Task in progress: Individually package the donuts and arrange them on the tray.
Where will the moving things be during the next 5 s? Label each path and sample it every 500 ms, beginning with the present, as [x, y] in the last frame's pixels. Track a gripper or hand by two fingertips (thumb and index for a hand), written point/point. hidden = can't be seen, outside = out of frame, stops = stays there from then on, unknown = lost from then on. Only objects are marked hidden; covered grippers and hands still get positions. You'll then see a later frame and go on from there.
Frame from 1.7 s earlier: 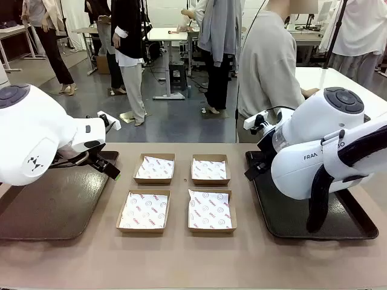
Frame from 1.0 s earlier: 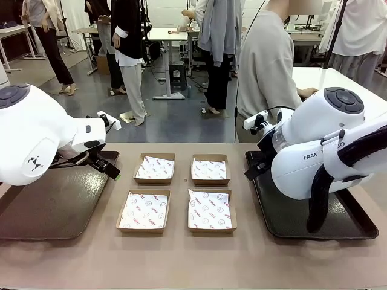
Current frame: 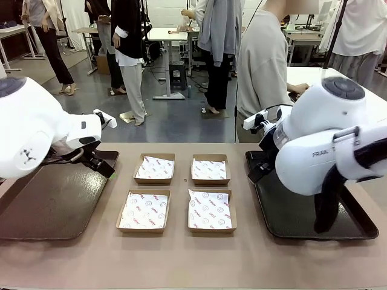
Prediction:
small black serving tray: [287, 98] [290, 101] [293, 103] [279, 106] [238, 107] [205, 108] [189, 113] [180, 118] [173, 119] stops
chocolate sprinkle donut: hidden hidden hidden [278, 98] [243, 98] [218, 101] [208, 106] [200, 109] [193, 109] stops
dark donut with white drizzle: hidden hidden hidden [261, 101] [221, 98] [195, 98] [184, 101] [174, 104] [164, 106] stops
red glazed donut: hidden hidden hidden [257, 109] [229, 107] [192, 106] [174, 110] [164, 115] [158, 117] [158, 118] [161, 119]
yellow glazed donut: hidden hidden hidden [294, 106] [251, 107] [215, 110] [197, 116] [190, 121] [187, 122] [189, 122] [192, 122]
hand on the left: outside outside outside [253, 108]/[248, 113] [206, 105]/[201, 108] [173, 103]/[167, 103] [158, 105]/[152, 104] [145, 109]/[139, 109] [135, 112]/[128, 114] [134, 113]/[127, 116] [136, 114]/[129, 117]
hand on the right: [300, 94]/[308, 91] [303, 95]/[311, 93] [305, 95]/[314, 95] [296, 99]/[304, 99] [264, 105]/[271, 105] [237, 110]/[242, 112] [225, 118]/[228, 121] [220, 122]/[223, 126] [217, 119]/[221, 123] [217, 117]/[223, 121] [220, 118]/[225, 121]
robot's left gripper: [110, 177]/[91, 164] [82, 187]/[61, 175] [76, 189]/[55, 176] [83, 170]/[67, 171] [31, 122]/[44, 151] [8, 128]/[23, 162] [13, 147]/[19, 178] [16, 153]/[19, 183] stops
robot's right gripper: [273, 166]/[252, 181] [305, 183]/[282, 202] [317, 184]/[294, 204] [319, 170]/[298, 172] [378, 149]/outside outside outside outside stops

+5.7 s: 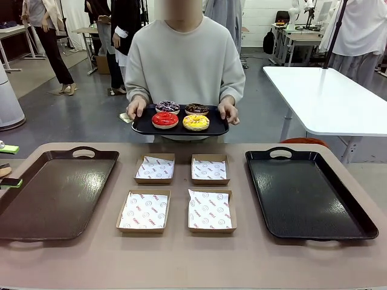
small black serving tray: [180, 121] [187, 118] [190, 117] [192, 115] [192, 113] [191, 112] stops
chocolate sprinkle donut: [197, 110] [204, 108] [206, 107] [207, 106] [206, 105] [206, 103] stops
dark donut with white drizzle: [167, 108] [175, 105] [178, 105] [178, 103] [178, 102] stops
red glazed donut: [165, 120] [172, 117] [175, 116] [177, 115] [177, 113] stops
yellow glazed donut: [196, 123] [202, 120] [205, 119] [207, 118] [206, 116] [205, 114] stops
hand on the left: [139, 115]/[132, 118] [147, 112]/[140, 115] [150, 111]/[144, 114] [152, 110]/[146, 113] [152, 108]/[146, 112] stops
hand on the right: [223, 118]/[229, 121] [229, 117]/[235, 120] [232, 116]/[238, 120] [233, 115]/[238, 118] [232, 114]/[237, 117] [231, 112]/[236, 116] [230, 110]/[235, 115] [229, 110]/[235, 114] [227, 110]/[234, 114] stops
robot's right gripper: outside outside outside [338, 154]/[327, 125] [294, 142]/[269, 129] [285, 148]/[258, 140] [286, 147]/[259, 139] [286, 147]/[259, 139] [268, 147]/[241, 139] [246, 148]/[220, 144] [236, 159]/[212, 157]

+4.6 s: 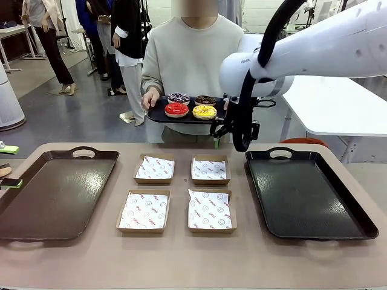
paper-lined cardboard box: [210, 169] [210, 169] [210, 169] [211, 169] [212, 170] [215, 165] [224, 146] [226, 136] [227, 130] stops
chocolate sprinkle donut: [205, 101] [204, 102] [204, 102] [203, 103] [203, 102] [203, 102] [202, 100] [201, 100] [200, 101] [200, 88] [214, 109]
hand on the left: [152, 106]/[147, 109] [152, 106]/[146, 109] [151, 107]/[145, 110] [150, 107]/[145, 111] [150, 107]/[145, 111] [150, 106]/[144, 110] [154, 104]/[150, 107] [181, 100]/[186, 101] [196, 100]/[203, 101] [193, 87]/[199, 91] [198, 108]/[203, 114]
robot's right gripper: [242, 150]/[217, 147] [236, 161]/[212, 159] [237, 171]/[213, 170] [227, 172]/[223, 172] [228, 172]/[224, 172] [230, 168]/[230, 168] [243, 143]/[243, 143] [247, 128]/[246, 128] stops

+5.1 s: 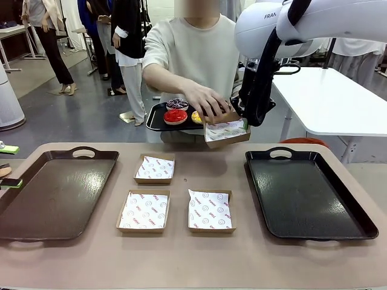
paper-lined cardboard box: [227, 130] [227, 131] [227, 131] [227, 131] [237, 131] [275, 134] [290, 140] [305, 146] [308, 147] stops
small black serving tray: [190, 116] [190, 117] [188, 118] [182, 119] [180, 119] [184, 115] [188, 115] [193, 114] stops
chocolate sprinkle donut: [218, 115] [221, 124] [224, 130] [224, 130] [233, 130] [269, 134] [284, 140] [298, 146] [302, 147] stops
dark donut with white drizzle: [177, 106] [177, 107] [175, 108] [169, 108] [168, 109] [171, 106] [176, 105] [180, 104] stops
red glazed donut: [175, 117] [175, 118] [174, 119] [167, 119] [165, 119] [168, 115] [173, 115] [178, 114] stops
yellow glazed donut: [203, 117] [204, 117] [202, 118] [196, 119] [194, 120] [197, 117] [202, 116] [207, 116] stops
hand on the left: [199, 114]/[204, 121] [178, 107]/[186, 109] [157, 104]/[164, 105] [138, 111]/[132, 123] [137, 108]/[133, 121] [143, 104]/[137, 116] [151, 104]/[144, 114] [158, 103]/[150, 112] stops
hand on the right: [229, 111]/[233, 115] [230, 111]/[234, 116] [229, 112]/[233, 116] [223, 113]/[228, 117] [220, 114]/[225, 117] [224, 113]/[228, 118] [229, 113]/[233, 118] [235, 112]/[238, 118] stops
robot's left gripper: [17, 153]/[20, 183] [17, 153]/[20, 183] [17, 153]/[20, 183] [17, 153]/[20, 183] [22, 148]/[23, 177] [63, 122]/[45, 144] [101, 129]/[74, 138] [123, 143]/[97, 146] [144, 155]/[120, 155] [148, 158]/[125, 158] [148, 158]/[125, 158]
robot's right gripper: [247, 128]/[246, 128] [247, 128]/[246, 128] [246, 128]/[246, 128] [246, 128]/[246, 128] [252, 127]/[252, 127] [306, 136]/[305, 136] [329, 147]/[329, 147] stops

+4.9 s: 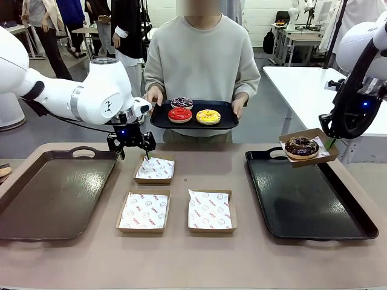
paper-lined cardboard box: [308, 147] [309, 149] [309, 159] [301, 167] [298, 166] [296, 164] [296, 166] stops
paper-lined cardboard box: [155, 169] [155, 169] [155, 169] [155, 169] [155, 169] [155, 169] [155, 169] [155, 169] [155, 168] [154, 164] [155, 144]
chocolate sprinkle donut: [302, 147] [302, 149] [302, 159] [295, 167] stops
hand on the left: [160, 105]/[152, 112] [160, 105]/[152, 112] [160, 105]/[152, 112] [159, 105]/[151, 111] [159, 104]/[151, 111] [159, 104]/[151, 111] [158, 104]/[150, 111] [158, 105]/[150, 111] [158, 104]/[149, 110] [158, 102]/[150, 107] [161, 94]/[154, 101]
robot's left gripper: [148, 158]/[125, 158] [148, 159]/[124, 159] [149, 168]/[125, 168] [150, 166]/[127, 166] [150, 166]/[127, 166] [151, 167]/[127, 166] [141, 169]/[138, 169] [141, 167]/[139, 167] [140, 167]/[140, 167] [138, 159]/[138, 159] [137, 134]/[137, 134]
robot's right gripper: [328, 147]/[327, 147] [328, 149]/[328, 149] [328, 160]/[327, 160] [320, 167]/[319, 167] [315, 167]/[315, 167] [314, 165]/[313, 165] [324, 166]/[304, 161] [325, 165]/[303, 160] [327, 161]/[303, 154] [334, 151]/[314, 138] outside

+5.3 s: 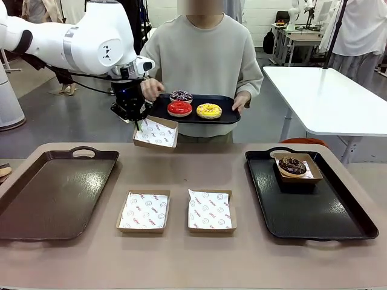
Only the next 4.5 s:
paper-lined cardboard box: [156, 133] [157, 132] [157, 132] [157, 133] [157, 133] [157, 133] [157, 133] [157, 133] [153, 132] [118, 126]
small black serving tray: [195, 109] [195, 112] [195, 112] [195, 113] [195, 114] [191, 114] [188, 115] [187, 114] [190, 113] [193, 113]
dark donut with white drizzle: [181, 97] [181, 100] [177, 88] [166, 115] [161, 133] [161, 134] [161, 134] [161, 134] [157, 133] [123, 128]
red glazed donut: [180, 109] [180, 112] [180, 113] [180, 114] [181, 115] [177, 114] [174, 115] [172, 114] [176, 113] [178, 113]
yellow glazed donut: [209, 111] [209, 114] [209, 115] [209, 116] [209, 116] [206, 116] [203, 117] [201, 117] [205, 115] [207, 115]
hand on the left: [163, 89]/[157, 97] [172, 101]/[181, 104] [170, 89]/[181, 91] [154, 116]/[162, 119] [150, 126]/[157, 130] [150, 106]/[147, 113] [146, 106]/[142, 111] [145, 106]/[141, 111] [148, 106]/[144, 111] [150, 107]/[148, 113]
hand on the right: [233, 109]/[239, 113] [233, 111]/[238, 115] [233, 112]/[238, 116] [233, 112]/[239, 116] [232, 112]/[238, 116] [229, 113]/[235, 116] [226, 114]/[232, 117] [225, 114]/[230, 117] [229, 113]/[234, 116] [232, 113]/[237, 117]
robot's left gripper: [139, 129]/[138, 129] [140, 127]/[139, 127] [140, 127]/[139, 127] [140, 127]/[139, 127] [140, 127]/[139, 127] [140, 127]/[139, 127] [140, 127]/[139, 127] [140, 127]/[139, 127] [139, 127]/[139, 127] [102, 116]/[101, 116]
robot's right gripper: outside outside outside outside outside outside outside outside outside [382, 143]/[371, 116]

